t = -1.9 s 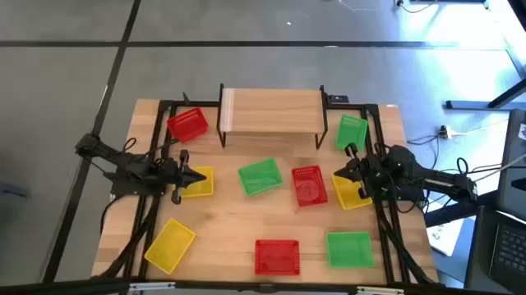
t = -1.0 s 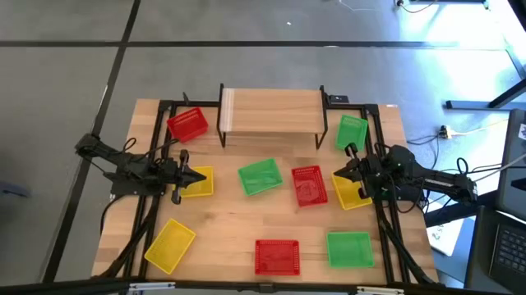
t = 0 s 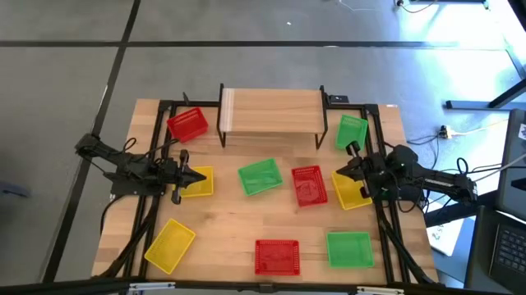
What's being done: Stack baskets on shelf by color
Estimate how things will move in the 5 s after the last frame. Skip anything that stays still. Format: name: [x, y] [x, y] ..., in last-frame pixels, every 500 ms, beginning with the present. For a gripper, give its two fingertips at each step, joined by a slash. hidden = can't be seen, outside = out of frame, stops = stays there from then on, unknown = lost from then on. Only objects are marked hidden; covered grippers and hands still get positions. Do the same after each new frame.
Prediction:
robot's left gripper: [206, 178]/[206, 178] [207, 178]/[207, 178] [207, 176]/[207, 176] [201, 161]/[201, 161] [202, 148]/[202, 148] [206, 150]/[206, 150] [207, 150]/[207, 150] [207, 150]/[207, 150] [207, 153]/[207, 153] [210, 155]/[210, 155] [214, 159]/[214, 159]
robot's right gripper: [337, 171]/[337, 171] [342, 150]/[342, 150] [332, 131]/[332, 131] [338, 139]/[338, 139] [339, 148]/[342, 147] [342, 148]/[345, 145] [346, 151]/[347, 147] [346, 155]/[347, 151] [343, 171]/[343, 167] stops

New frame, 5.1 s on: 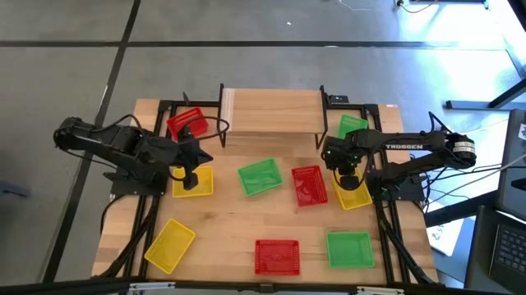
yellow plastic basket: [352, 188] [353, 188] [344, 193] [338, 169] [317, 131] [314, 123] [311, 114] [308, 107] stops
robot's right gripper: [341, 173]/[340, 169] [339, 174]/[338, 171] [338, 174]/[338, 174] [335, 149]/[335, 148] [311, 100]/[311, 100] [301, 91]/[301, 91] [303, 90]/[303, 89] [302, 87]/[302, 84] [305, 94]/[306, 91] [282, 107]/[282, 107] [286, 102]/[286, 102]

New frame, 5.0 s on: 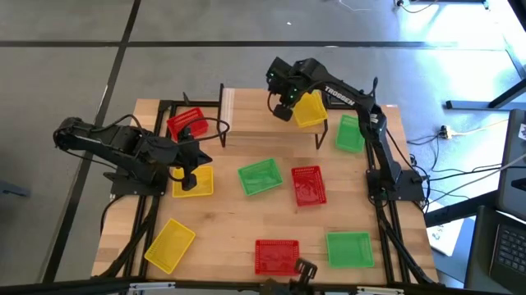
red plastic basket: [309, 185] [309, 185] [309, 185] [309, 185] [309, 185] [309, 185] [309, 185] [308, 185] [305, 186] [294, 173] [278, 122]
robot's right gripper: [286, 102]/[286, 102] [290, 96]/[290, 96] [304, 106]/[304, 106] [317, 130]/[317, 130] [334, 175]/[334, 175] [324, 185]/[328, 184] [319, 182]/[322, 181] [319, 183]/[323, 183] [318, 183]/[319, 183] [303, 170]/[303, 170] [288, 113]/[288, 113]

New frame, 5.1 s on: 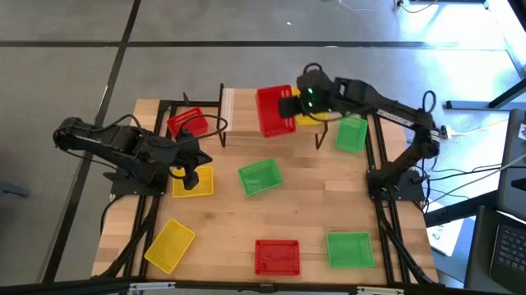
robot's right gripper: [285, 106]/[285, 106] [284, 103]/[284, 103] [286, 102]/[287, 102] [281, 94]/[283, 94] [259, 104]/[259, 104] [248, 117]/[248, 117] [257, 115]/[257, 115] [257, 111]/[257, 111] [255, 119]/[255, 119] [253, 103]/[253, 103] [271, 107]/[271, 107]

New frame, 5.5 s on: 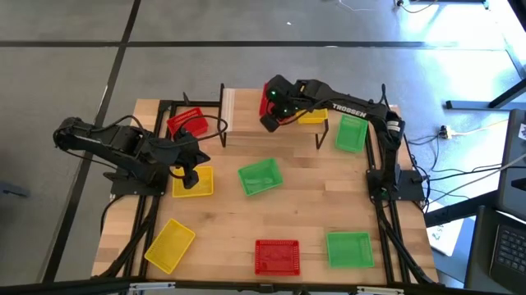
green plastic basket: [260, 176] [260, 176] [260, 176] [260, 176] [260, 176] [260, 176] [260, 176] [260, 177] [253, 174] [239, 133] [236, 105]
robot's left gripper: [211, 159]/[211, 159] [211, 159]/[211, 159] [213, 160]/[213, 160] [232, 165]/[232, 165] [240, 166]/[243, 168] [249, 166]/[251, 169] [248, 164]/[250, 167] [247, 168]/[248, 171] [240, 175]/[240, 175] [225, 140]/[225, 140] [220, 111]/[220, 111]
robot's right gripper: [274, 114]/[274, 114] [275, 103]/[275, 103] [276, 109]/[276, 109] [297, 120]/[297, 120] [316, 122]/[316, 122] [320, 121]/[320, 121] stops

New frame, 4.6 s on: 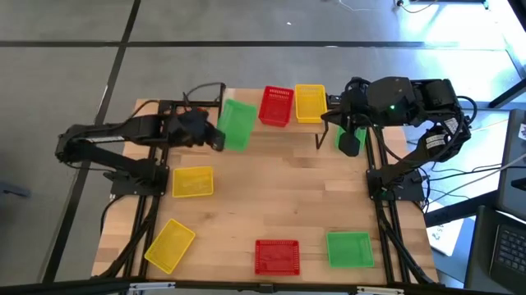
green plastic basket: [236, 125] [236, 100] [238, 103] [240, 107] stops
robot's left gripper: [222, 131]/[222, 131] [224, 110]/[224, 110] [227, 111]/[227, 111] [228, 114]/[228, 114] [225, 109]/[228, 110] [231, 106]/[233, 108] [231, 144]/[231, 147] [229, 159]/[229, 162] stops
robot's right gripper: [321, 118]/[321, 118] [318, 118]/[318, 118] [319, 115]/[319, 115] [319, 115]/[319, 115] [319, 115]/[319, 115] [327, 122]/[327, 122] [334, 166]/[334, 166] [354, 163]/[354, 163] [363, 160]/[363, 160] [356, 152]/[361, 148] [350, 149]/[352, 143]

